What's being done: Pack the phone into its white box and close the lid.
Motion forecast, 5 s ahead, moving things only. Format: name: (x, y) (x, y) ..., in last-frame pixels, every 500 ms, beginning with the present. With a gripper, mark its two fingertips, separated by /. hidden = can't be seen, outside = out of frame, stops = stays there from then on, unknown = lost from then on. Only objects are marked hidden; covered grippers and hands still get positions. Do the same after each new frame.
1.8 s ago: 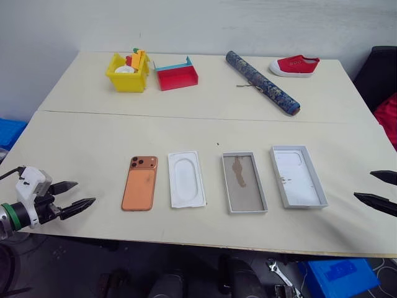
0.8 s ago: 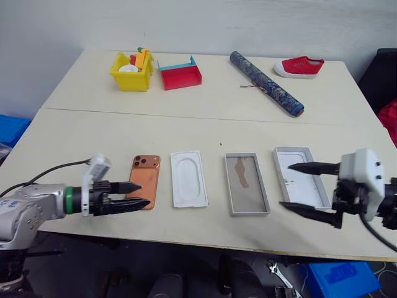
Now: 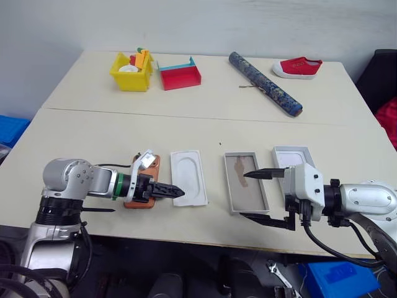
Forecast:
white molded insert tray: (187, 179) (192, 178) (197, 173) (197, 172) (198, 173) (199, 172) (198, 166) (183, 166) (182, 169) (201, 177) (225, 189)
white box base with gray interior: (246, 183) (246, 183) (246, 183) (245, 182) (246, 182) (247, 183) (244, 181) (245, 182) (242, 186) (241, 194) (243, 198)
left gripper: (185, 193)/(182, 194) (189, 186)/(182, 189) (189, 181)/(184, 184) (184, 182)/(179, 184) (193, 186)/(188, 189) (199, 181)/(192, 186) (194, 180)/(190, 183) (173, 180)/(169, 183) (168, 184)/(165, 186) (187, 191)/(184, 192) (210, 200)/(207, 201)
right gripper: (243, 175)/(239, 213) (244, 174)/(239, 211) (249, 176)/(243, 212) (252, 176)/(246, 212) (251, 176)/(246, 211) (252, 176)/(245, 210) (251, 181)/(245, 215) (247, 196)/(245, 215) (239, 211)/(238, 219) (235, 223)/(235, 229) (255, 219)/(253, 249)

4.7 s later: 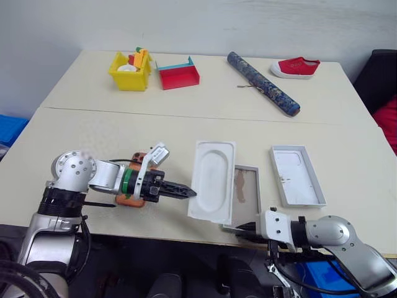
white molded insert tray: (212, 181) (234, 194) (244, 198) (245, 196) (242, 196) stops
left gripper: (197, 194)/(194, 195) (219, 204)/(216, 204) (231, 207)/(228, 207) (233, 204)/(229, 206) (239, 202)/(231, 204) (233, 196)/(225, 197) (205, 168)/(207, 180) (209, 176)/(209, 178) (211, 176)/(210, 179) (211, 178)/(211, 181) (170, 175)/(172, 185)
right gripper: (235, 227)/(235, 234) (268, 214)/(265, 259) (295, 199)/(279, 235) (287, 194)/(272, 228) (282, 192)/(267, 225) (268, 182)/(256, 214) (248, 183)/(244, 196) (241, 183)/(241, 186) (234, 196)/(234, 198) (241, 210)/(241, 212) (238, 201)/(238, 203)

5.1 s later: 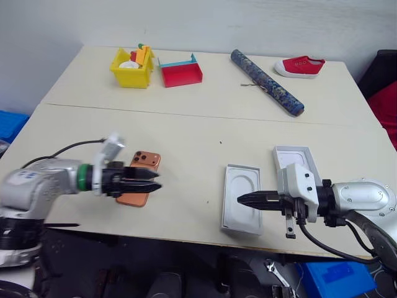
white molded insert tray: (242, 198) (242, 198) (240, 198) (237, 198) (233, 197) (238, 199) (240, 199) (240, 199) (241, 200) stops
orange phone: (138, 178) (139, 178) (143, 181) (148, 186) (150, 189) (159, 189) (162, 186) (163, 183) (168, 181) (172, 180) (219, 187)
white box base with gray interior: (242, 199) (242, 199) (240, 199) (237, 198) (233, 198) (238, 199) (240, 200) (240, 200) (241, 200) stops
white box lid with phone picture: (300, 177) (301, 177) (299, 175) (293, 174) (287, 172) (293, 176) (295, 177) (296, 177) (299, 178) (301, 178) (302, 178)
left gripper: (159, 174)/(163, 186) (119, 175)/(118, 181) (131, 183)/(124, 185) (143, 190)/(133, 192) (149, 199)/(137, 200) (160, 195)/(147, 196) (175, 188)/(161, 190) (182, 190)/(169, 191) (183, 194)/(172, 196) (184, 199)/(176, 201) (231, 206)/(222, 207)
right gripper: (237, 198)/(237, 201) (212, 190)/(212, 193) (192, 188)/(192, 190) (183, 190)/(183, 192) (176, 190)/(176, 192) (178, 190)/(178, 191) (178, 188)/(178, 190) (187, 183)/(186, 189) (203, 174)/(202, 188) (220, 166)/(218, 187) (270, 181)/(260, 217)

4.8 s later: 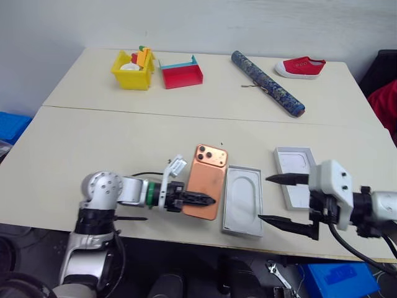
orange phone: (205, 182) (241, 196) (245, 197) (243, 195) (242, 193) (243, 195) (244, 192) (246, 191) (247, 197) stops
left gripper: (216, 201)/(208, 203) (253, 212)/(244, 213) (262, 212)/(251, 212) (266, 211)/(250, 210) (270, 210)/(249, 207) (272, 214)/(251, 210) (270, 212)/(249, 206) (268, 206)/(245, 202) (253, 201)/(233, 199) (211, 175)/(213, 190) (203, 163)/(203, 190)
right gripper: (265, 179)/(257, 216) (278, 185)/(264, 219) (280, 182)/(264, 215) (277, 181)/(261, 214) (274, 181)/(259, 213) (273, 189)/(259, 222) (273, 192)/(260, 226) (273, 191)/(260, 224) (271, 191)/(259, 224) (282, 190)/(266, 218) (292, 179)/(268, 188)

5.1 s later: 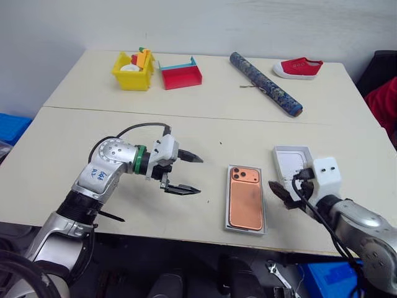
white box lid with phone picture: (300, 177) (280, 174) (256, 170) (232, 168) (216, 186) (220, 189) (224, 192) (241, 201) (241, 202) (246, 199) (250, 199)
left gripper: (203, 161)/(201, 191) (201, 162)/(200, 192) (200, 162)/(198, 192) (196, 163)/(195, 193) (189, 165)/(189, 195) (209, 181)/(208, 183) (220, 180)/(220, 183) (239, 181)/(238, 184) (199, 194)/(198, 197) (223, 193)/(221, 196) (234, 182)/(232, 185)
right gripper: (293, 176)/(269, 181) (273, 170)/(259, 176) (249, 169)/(247, 174) (226, 165)/(229, 170) (214, 177)/(218, 183) (219, 182)/(222, 187) (244, 185)/(245, 194) (277, 220)/(270, 235) (259, 248)/(257, 262) (249, 240)/(249, 242) (253, 228)/(253, 230)

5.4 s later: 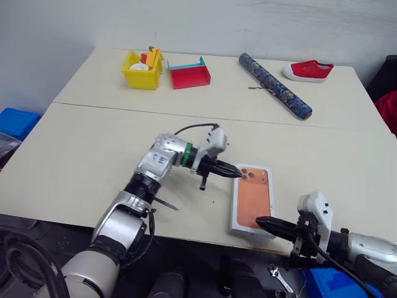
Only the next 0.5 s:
left gripper: (243, 173)/(241, 176) (237, 183)/(236, 186)

